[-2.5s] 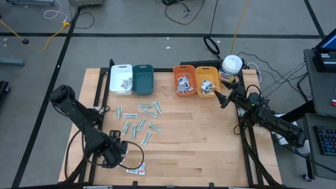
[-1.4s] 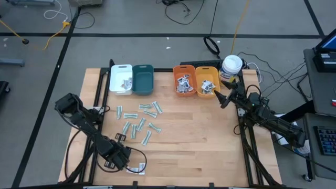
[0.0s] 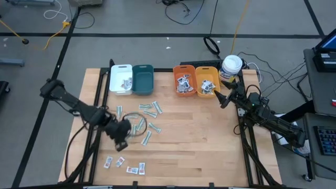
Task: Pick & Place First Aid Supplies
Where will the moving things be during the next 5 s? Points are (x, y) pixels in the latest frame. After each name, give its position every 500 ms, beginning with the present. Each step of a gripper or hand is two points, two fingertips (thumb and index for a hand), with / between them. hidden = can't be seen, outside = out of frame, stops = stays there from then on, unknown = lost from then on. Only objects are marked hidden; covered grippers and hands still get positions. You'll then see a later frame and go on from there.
robot's left gripper: (126, 142)/(126, 142) (136, 104)/(136, 104) (125, 83)/(125, 83) (123, 85)/(123, 85) (125, 86)/(126, 86) (119, 82)/(126, 81) (118, 85)/(126, 86) (129, 107)/(136, 111) (121, 134)/(128, 139) (115, 152)/(123, 156) (114, 159)/(121, 163)

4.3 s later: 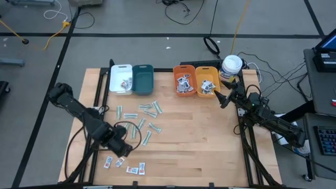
robot's left gripper: (116, 147)/(124, 151) (115, 156)/(122, 160) (115, 163)/(122, 167) (118, 165)/(120, 167) (121, 166)/(121, 166) (123, 145)/(123, 145) (126, 122)/(126, 123) (119, 92)/(119, 92) (120, 83)/(120, 83) (122, 84)/(123, 84) (120, 83)/(126, 83)

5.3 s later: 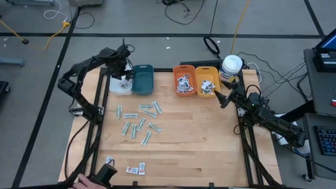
robot's left gripper: (122, 80)/(129, 81) (129, 80)/(132, 84) (139, 103)/(138, 109) (136, 136)/(134, 144) (127, 158)/(125, 167) (131, 161)/(129, 170) (136, 167)/(134, 175) (136, 167)/(134, 175) (136, 169)/(136, 170) (136, 160)/(136, 160) (135, 143)/(135, 143)

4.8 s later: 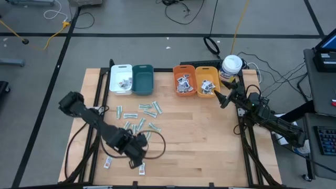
white first aid packet: hidden hidden hidden (116, 81) (119, 82) (122, 82) (123, 81) (120, 82) (120, 82) hidden (120, 82)
human hand: outside outside outside (68, 187)/(64, 185) (79, 175)/(70, 182) (89, 163)/(77, 180) (87, 163)/(76, 182) (82, 167)/(75, 181) (80, 176)/(79, 186) outside outside
robot's left gripper: (138, 151)/(138, 151) (134, 129)/(134, 129) (128, 96)/(128, 96) (117, 78)/(117, 78) (120, 74)/(120, 74) (123, 80)/(123, 80) (121, 80)/(127, 80) (118, 78)/(125, 80) (119, 80)/(126, 81) (126, 93)/(134, 93) (131, 118)/(139, 120)

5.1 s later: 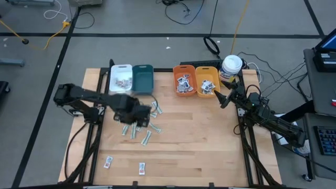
robot's left gripper: (131, 123)/(140, 125) (134, 146)/(142, 147) (131, 159)/(140, 159) (133, 164)/(142, 165) (138, 170)/(147, 171) (138, 171)/(146, 172) (140, 171)/(141, 171) (131, 159)/(131, 159) (120, 137)/(120, 137) (118, 108)/(118, 108) (117, 88)/(117, 88)

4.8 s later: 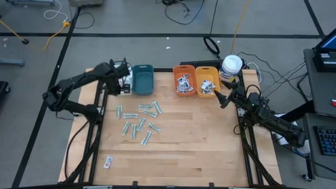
human hand: outside (82, 164)/(76, 178) (90, 161)/(82, 175) outside outside outside outside outside outside outside outside
robot's left gripper: (116, 96)/(116, 96) (119, 82)/(119, 82) (120, 82)/(125, 82) (123, 82)/(130, 82) (134, 106)/(140, 108) (127, 136)/(134, 139) (113, 153)/(120, 155) (107, 159)/(114, 162) (105, 160)/(112, 163) (105, 160)/(112, 163) (115, 164)/(115, 164)

